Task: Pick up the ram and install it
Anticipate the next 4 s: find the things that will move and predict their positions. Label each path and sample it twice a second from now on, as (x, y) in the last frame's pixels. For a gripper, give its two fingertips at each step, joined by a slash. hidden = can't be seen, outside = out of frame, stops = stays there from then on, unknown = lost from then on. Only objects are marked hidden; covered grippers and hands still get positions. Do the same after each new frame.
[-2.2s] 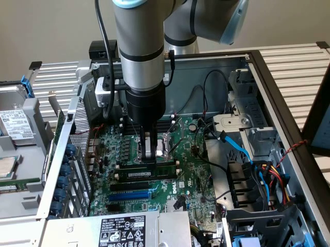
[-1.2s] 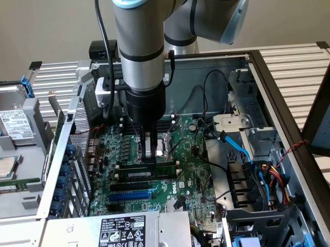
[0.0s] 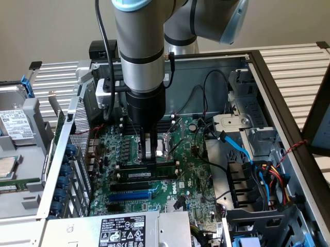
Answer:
black robot gripper: (151, 171)/(151, 168) (151, 171)/(151, 168) (151, 171)/(151, 168) (151, 168)/(151, 165) (151, 164)/(151, 161) stops

